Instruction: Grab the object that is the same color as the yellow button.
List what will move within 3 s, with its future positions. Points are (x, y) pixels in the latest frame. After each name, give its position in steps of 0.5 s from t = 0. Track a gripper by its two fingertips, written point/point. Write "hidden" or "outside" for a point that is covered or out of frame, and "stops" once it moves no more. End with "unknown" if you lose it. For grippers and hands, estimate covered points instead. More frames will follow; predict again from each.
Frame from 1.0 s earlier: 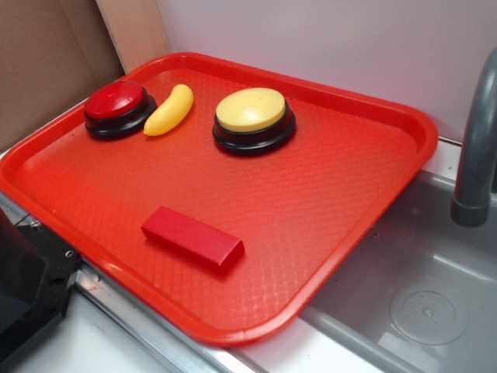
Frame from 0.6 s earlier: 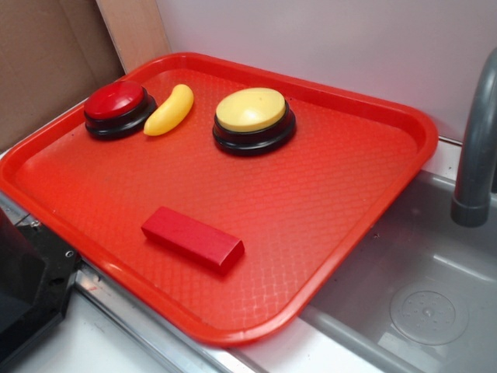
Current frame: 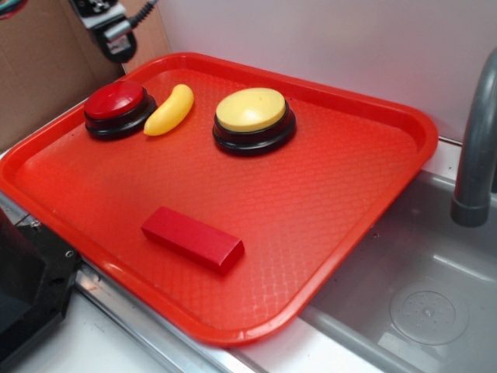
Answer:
yellow toy banana: (170, 111) (170, 111) (170, 111) (171, 110) (177, 106) (170, 90) (155, 64)
robot's right gripper: (102, 10)/(126, 33) (137, 43)/(156, 66) (156, 75)/(177, 98) (166, 89)/(186, 113) (175, 95)/(193, 115) (173, 98)/(189, 112) (153, 50)/(173, 61)

